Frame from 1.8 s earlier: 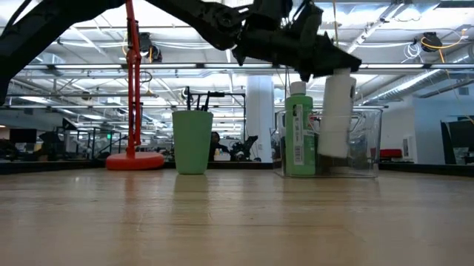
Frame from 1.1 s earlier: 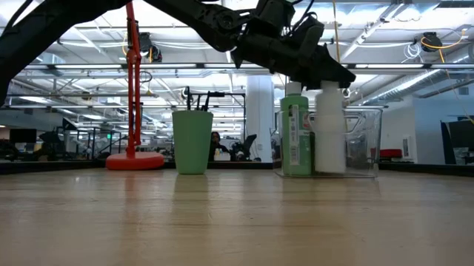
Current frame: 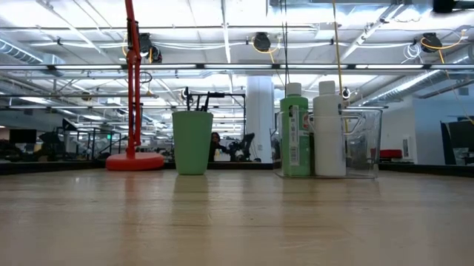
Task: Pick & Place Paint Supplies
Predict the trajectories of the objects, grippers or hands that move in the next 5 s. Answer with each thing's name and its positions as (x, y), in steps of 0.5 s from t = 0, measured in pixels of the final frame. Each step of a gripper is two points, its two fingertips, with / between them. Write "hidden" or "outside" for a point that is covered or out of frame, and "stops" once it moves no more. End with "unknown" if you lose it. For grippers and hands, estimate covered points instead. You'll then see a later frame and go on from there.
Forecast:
robot's left gripper: outside (170, 27)/(170, 26) (141, 14)/(141, 14) (159, 65)/(159, 65) (164, 82)/(164, 81) (160, 67)/(160, 67) (161, 75)/(161, 75) (165, 87)/(165, 87) stops
robot's right gripper: outside (309, 78)/(309, 78) (345, 31)/(345, 31) (353, 76)/(353, 76) (352, 64)/(352, 64) (350, 70)/(350, 70) (353, 85)/(353, 85) stops

